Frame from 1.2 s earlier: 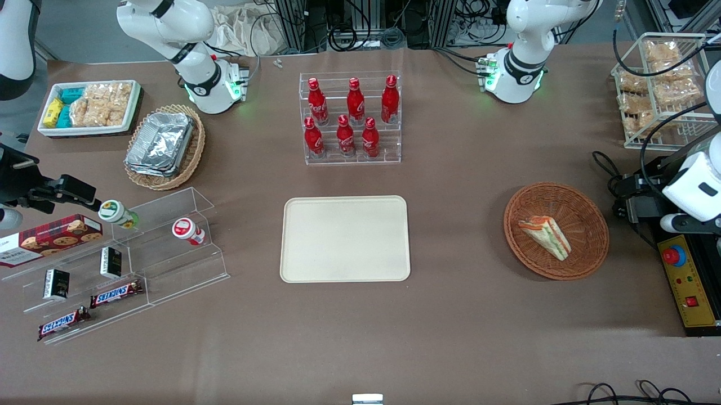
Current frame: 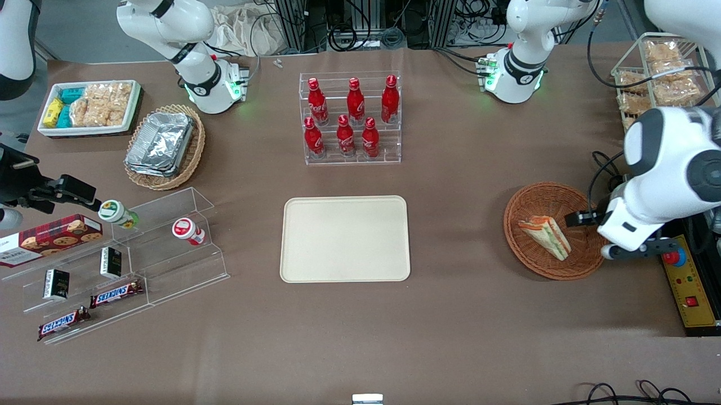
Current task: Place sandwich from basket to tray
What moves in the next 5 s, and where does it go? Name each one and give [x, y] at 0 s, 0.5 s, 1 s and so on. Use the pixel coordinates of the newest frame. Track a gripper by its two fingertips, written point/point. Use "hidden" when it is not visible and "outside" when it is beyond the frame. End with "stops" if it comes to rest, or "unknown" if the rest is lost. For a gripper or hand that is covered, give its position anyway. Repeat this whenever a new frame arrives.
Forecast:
wrapped triangular sandwich: [546, 235] [546, 235] [546, 235] [546, 235] [551, 224] [553, 211] [513, 201] [432, 214] [404, 223] [392, 229] [393, 230]
gripper: [571, 225]/[609, 219] [550, 237]/[580, 225] [541, 242]/[568, 227] [539, 246]/[560, 233] [548, 234]/[556, 229] [563, 221]/[573, 215] [511, 208]/[519, 206] [425, 214]/[431, 214] [391, 227]/[397, 228] [387, 229]/[393, 230] [382, 230]/[406, 230]

